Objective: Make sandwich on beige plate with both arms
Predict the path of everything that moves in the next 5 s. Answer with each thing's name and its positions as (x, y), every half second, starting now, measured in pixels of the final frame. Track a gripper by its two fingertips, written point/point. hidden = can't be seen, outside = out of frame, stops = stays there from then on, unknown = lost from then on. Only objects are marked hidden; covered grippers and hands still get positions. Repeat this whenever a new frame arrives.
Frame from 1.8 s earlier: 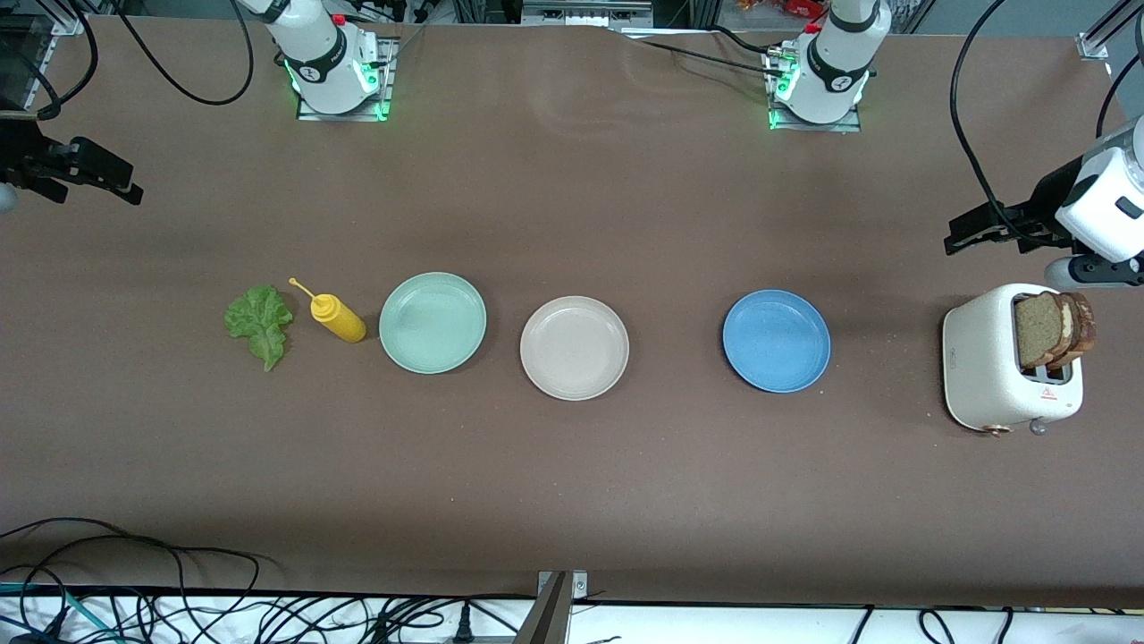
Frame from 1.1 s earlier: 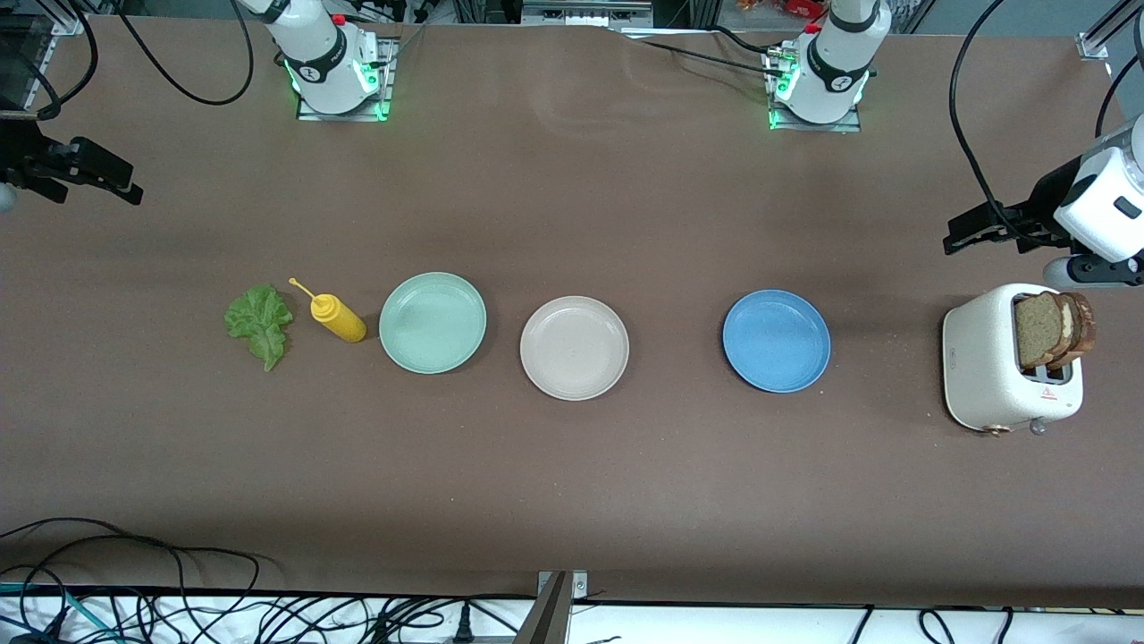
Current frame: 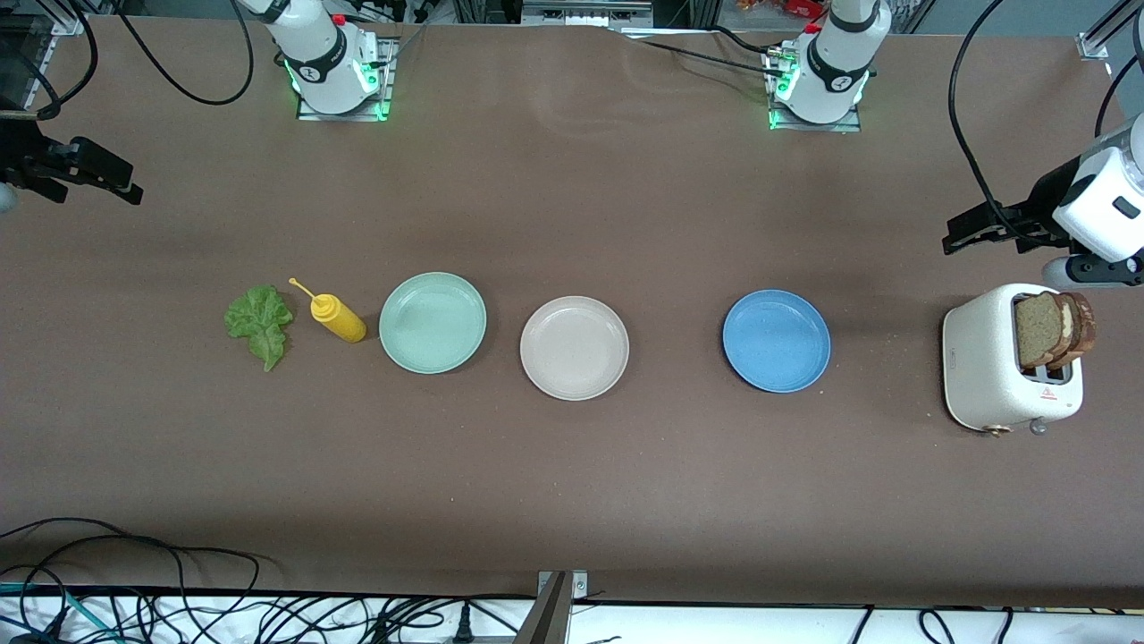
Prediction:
robot's left gripper: (947, 246)/(1014, 245) (946, 246)/(1013, 245) (946, 246)/(1013, 245) (946, 246)/(1013, 245) (939, 267)/(1003, 265) (1007, 285)/(1076, 291) (1026, 313)/(1091, 325) (1028, 324)/(1090, 334) (1018, 322)/(1078, 331) (1008, 320)/(1066, 328) (1021, 321)/(1048, 325)

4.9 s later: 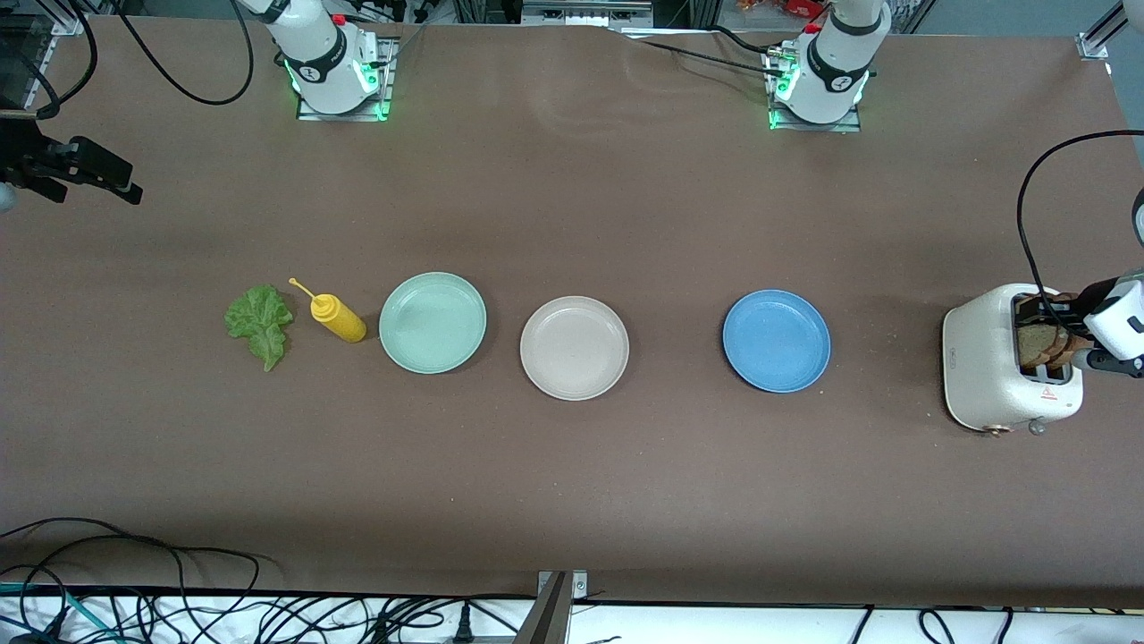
light brown bread slice: (1033, 333) (1033, 333) (1039, 336) (1050, 337) (1054, 338) (952, 325) (835, 302) (729, 290) (643, 297) (573, 318) (570, 328)
robot's left gripper: (1017, 321)/(1052, 325) (1035, 322)/(1043, 323) (1057, 331)/(1063, 332) (1076, 332)/(1083, 333) (1068, 321)/(1075, 322) (966, 307)/(971, 310) (862, 290)/(867, 292) (729, 274)/(733, 275) (644, 297)/(647, 298) (581, 312)/(584, 312) (571, 320)/(575, 320)

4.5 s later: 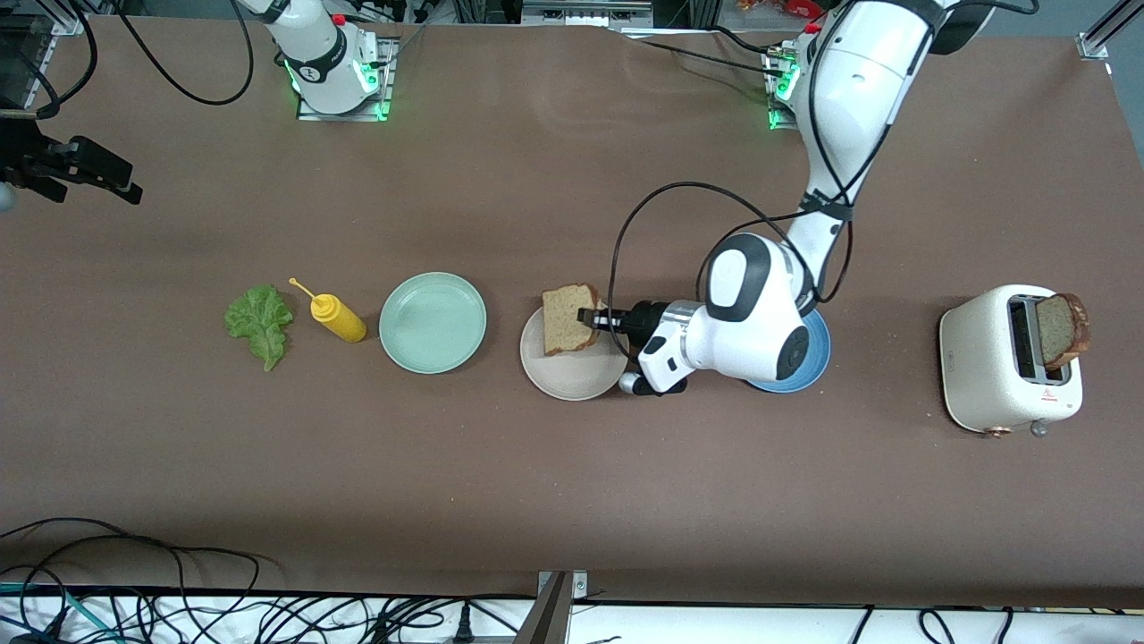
light brown bread slice: (570, 318) (570, 328) (571, 338) (584, 342) (592, 347) stops
robot's left gripper: (579, 312)/(582, 313) (571, 320)/(575, 320) (569, 332)/(586, 332) (575, 345)/(610, 343) (590, 354)/(626, 353) (599, 360)/(635, 358) (610, 368)/(645, 365) (646, 380)/(686, 378) (688, 373)/(738, 376) (775, 362)/(830, 363) (857, 340)/(918, 343)
robot's right gripper: (66, 196)/(136, 198) (66, 196)/(136, 198) (67, 194)/(137, 196) (70, 195)/(140, 196) (80, 207)/(149, 208) (88, 213)/(155, 214) (92, 215)/(158, 217) (109, 238)/(173, 241) (138, 288)/(197, 291) (181, 305)/(233, 310) (216, 312)/(263, 316)

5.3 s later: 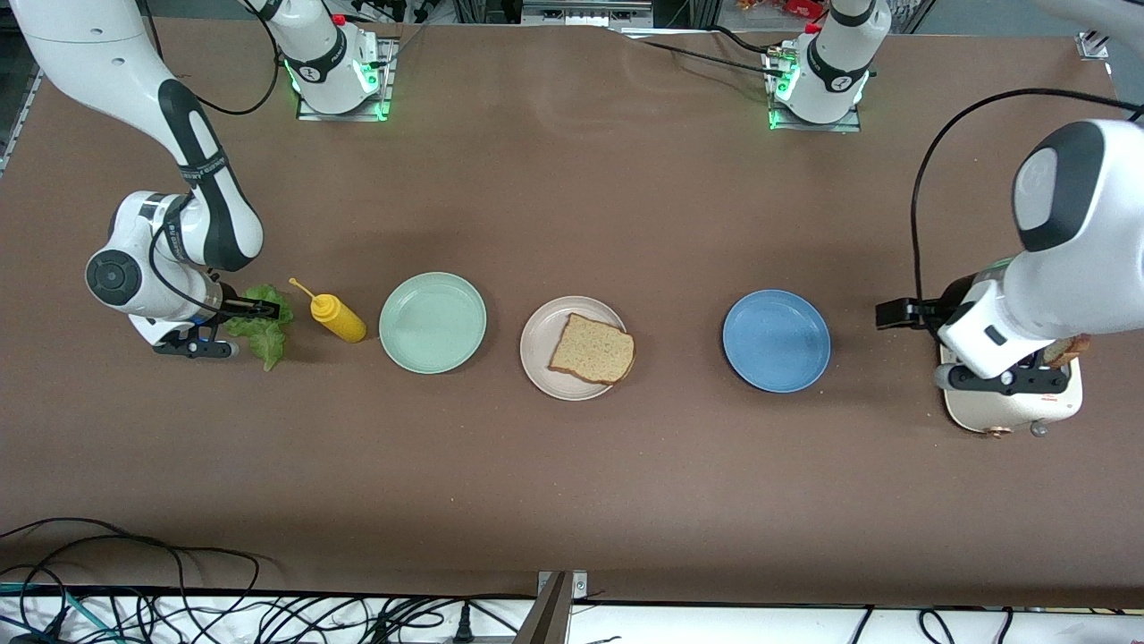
green lettuce leaf: (259, 324) (259, 326) (255, 327) (226, 321) (215, 312) (327, 303) (450, 323) (508, 346) (561, 368) (605, 377) (615, 377)
robot's left gripper: (882, 321)/(946, 324) (935, 296)/(1002, 299) (936, 296)/(1005, 299) (935, 296)/(1004, 299) stops
robot's right gripper: (223, 311)/(269, 315) (237, 312)/(268, 315) (247, 315)/(253, 315) (219, 309)/(226, 309) (200, 297)/(208, 298) (322, 285)/(329, 288) (459, 308)/(463, 313) (545, 344)/(547, 350) (578, 357)/(580, 369) (580, 348)/(582, 388) (569, 335)/(574, 377)

